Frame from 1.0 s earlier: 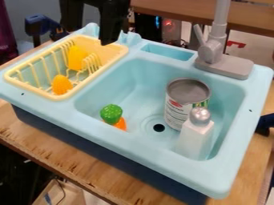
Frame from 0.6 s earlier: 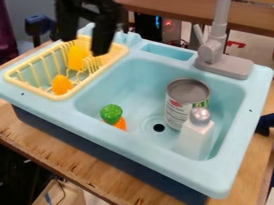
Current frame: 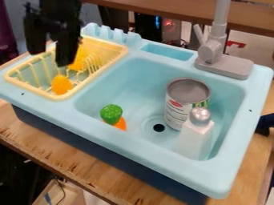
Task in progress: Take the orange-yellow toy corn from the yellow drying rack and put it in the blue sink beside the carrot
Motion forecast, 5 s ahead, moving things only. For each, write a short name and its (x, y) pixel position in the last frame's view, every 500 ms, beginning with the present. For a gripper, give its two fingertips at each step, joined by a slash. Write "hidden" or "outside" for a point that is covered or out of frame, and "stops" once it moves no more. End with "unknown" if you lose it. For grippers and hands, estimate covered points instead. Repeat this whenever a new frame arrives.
orange-yellow toy corn: (62, 88) (62, 88) (62, 88) (65, 88) (67, 83) (92, 26) (117, 40) (133, 73) (139, 98) (133, 110) (134, 107)
black robot gripper: (36, 54)/(64, 66) (48, 69)/(76, 79) (48, 77)/(75, 87) (54, 84)/(76, 89) (57, 82)/(75, 87) (83, 24)/(102, 30) (106, 39)/(127, 45) (122, 71)/(142, 77) (130, 95)/(148, 102) (124, 104)/(142, 113) (125, 98)/(146, 107)

